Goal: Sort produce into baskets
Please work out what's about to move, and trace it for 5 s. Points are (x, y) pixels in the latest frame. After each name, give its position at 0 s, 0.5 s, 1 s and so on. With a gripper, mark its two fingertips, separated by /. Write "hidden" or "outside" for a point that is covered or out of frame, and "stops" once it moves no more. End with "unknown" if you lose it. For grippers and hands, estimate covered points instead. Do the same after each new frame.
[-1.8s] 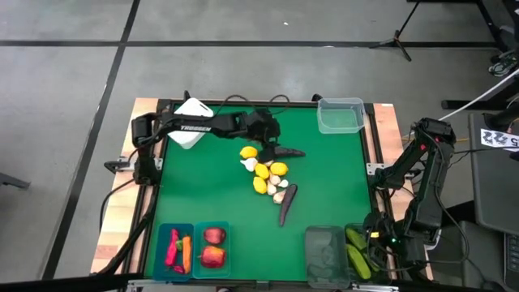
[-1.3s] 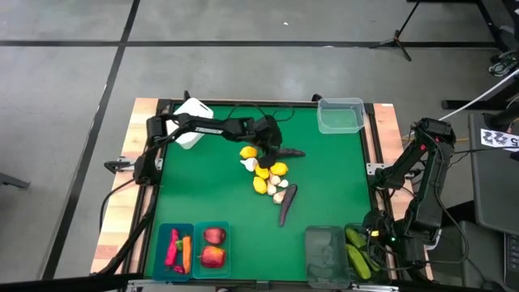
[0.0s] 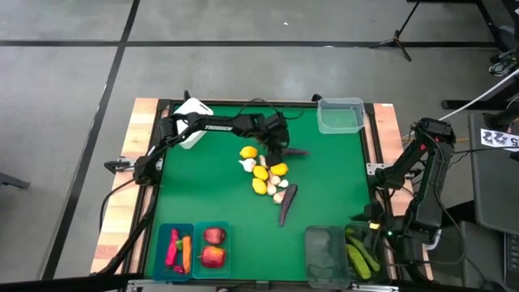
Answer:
dark purple eggplant: (289, 152) (307, 138) (310, 132) (313, 126) (311, 126) (310, 125) (310, 125) (310, 125) (309, 124) (304, 125) (310, 120)
robot's left gripper: (282, 150)/(282, 152) (297, 135)/(297, 137) (295, 127)/(295, 128) (304, 147)/(302, 157) (288, 141)/(290, 152) (273, 137)/(275, 149) (268, 146)/(268, 158) stops
robot's right gripper: (347, 234)/(351, 220) (333, 195)/(338, 180) (325, 168)/(335, 157) (328, 177)/(337, 165) (321, 162)/(335, 155) (307, 143)/(321, 140) (303, 140)/(316, 139) (301, 139)/(314, 139) (305, 139)/(310, 139) (306, 141)/(308, 141) (312, 139)/(314, 138)

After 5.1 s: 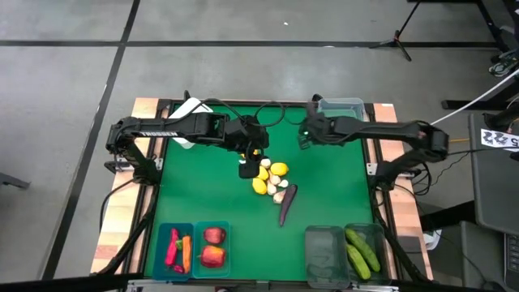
dark purple eggplant: (311, 118) (335, 109) (335, 114) (335, 119) stops
dark purple eggplant: (287, 203) (287, 203) (287, 203) (287, 203) (287, 203) (287, 203) (287, 203) (287, 203) (285, 200) (281, 194) (281, 189)
robot's left gripper: (267, 145)/(267, 157) (267, 145)/(267, 157) (267, 145)/(267, 157) (267, 145)/(267, 157) (267, 145)/(267, 157) (265, 148)/(264, 160) (281, 173)/(281, 184) (287, 193)/(291, 203) (288, 194)/(292, 204) (279, 185)/(284, 194) (275, 185)/(279, 191)
robot's right gripper: (315, 136)/(317, 135) (346, 127)/(348, 126) (356, 124)/(357, 123) (356, 124)/(356, 122) (350, 124)/(352, 118) (337, 132)/(341, 123) (333, 147)/(334, 137) (338, 150)/(339, 139) (337, 159)/(338, 149) stops

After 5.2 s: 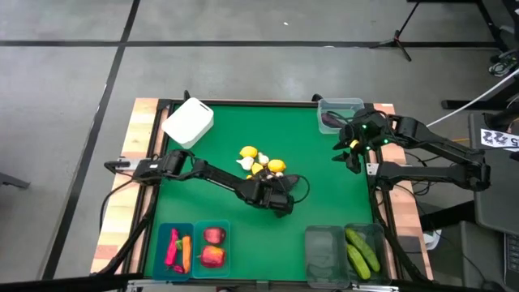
dark purple eggplant: (282, 188) (294, 163) (305, 157) (292, 145) (286, 147) (287, 146) (288, 146) (296, 137) (303, 128) (320, 121) hidden
robot's left gripper: (280, 184)/(283, 189) (292, 157)/(296, 164) (310, 153)/(311, 161) (298, 146)/(298, 153) (291, 145)/(291, 153) (291, 144)/(291, 152) (291, 145)/(291, 152) (291, 144)/(291, 152) (271, 147)/(272, 162) (262, 148)/(263, 162) (260, 149)/(262, 162)
robot's right gripper: (333, 160)/(334, 150) (347, 145)/(347, 132) (341, 152)/(339, 140) (318, 143)/(317, 131) (306, 146)/(304, 128) (300, 148)/(295, 129) (289, 147)/(286, 129) (287, 142)/(286, 135) (288, 139)/(288, 132) (318, 108)/(324, 103) (321, 99)/(328, 94)

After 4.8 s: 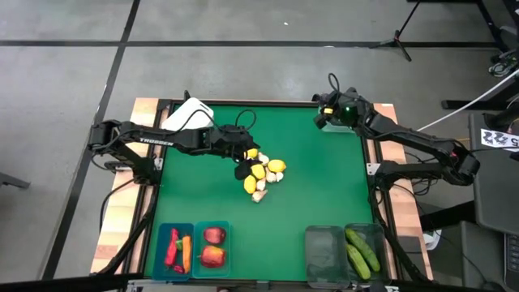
large white garlic bulb: hidden hidden hidden (246, 163) (246, 164) (244, 182) stops
garlic bulb: (260, 185) (260, 185) (260, 185) (260, 185) (260, 185) (270, 187) stops
robot's left gripper: (260, 149)/(262, 162) (260, 149)/(262, 162) (259, 150)/(261, 163) (252, 153)/(254, 166) (247, 141)/(252, 153) (245, 151)/(248, 163) (249, 150)/(251, 159) (248, 152)/(250, 164) (254, 141)/(259, 154) (256, 142)/(262, 155) (248, 140)/(255, 154)
robot's right gripper: (320, 101)/(326, 97) (335, 98)/(342, 93) (335, 108)/(342, 101) (331, 104)/(342, 95) (331, 102)/(342, 92) (332, 104)/(343, 94) (332, 106)/(343, 96) (330, 108)/(340, 98) (330, 109)/(341, 99) stops

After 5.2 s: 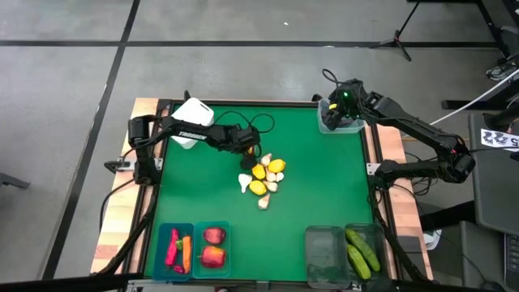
yellow lemon: (254, 151) (252, 147) (255, 147) (293, 190) (317, 225) (321, 241) (320, 254) (326, 268) (332, 273) stops
robot's left gripper: (247, 142)/(253, 156) (247, 142)/(251, 152) (256, 143)/(260, 152) (299, 183)/(299, 197) (323, 221)/(320, 234) (326, 236)/(321, 249) (326, 237)/(319, 253) (305, 175)/(302, 193) (280, 149)/(283, 163) (281, 160)/(284, 173) (276, 163)/(279, 175)
robot's right gripper: (328, 111)/(338, 102) (329, 113)/(339, 103) (332, 109)/(342, 99) (342, 107)/(353, 97) (343, 113)/(354, 103) (343, 113)/(354, 103) (344, 116)/(355, 106) (345, 118)/(356, 108) stops

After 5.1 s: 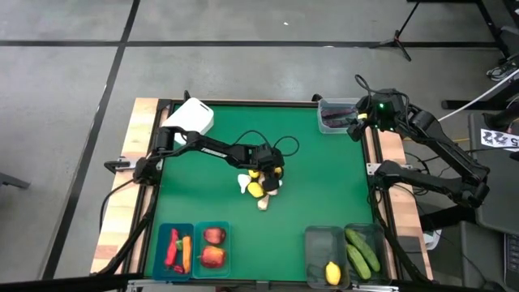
yellow lemon: (275, 168) (286, 166) (309, 188) (323, 211) (331, 237) (332, 246) (331, 248) (330, 245) stops
robot's left gripper: (277, 164)/(279, 174) (288, 163)/(290, 172) (315, 184)/(315, 197) (330, 206)/(329, 220) (338, 233)/(333, 246) (339, 243)/(335, 256) (339, 244)/(334, 258) (338, 227)/(334, 245) (299, 166)/(298, 183) (264, 161)/(263, 178) (210, 130)/(209, 151)

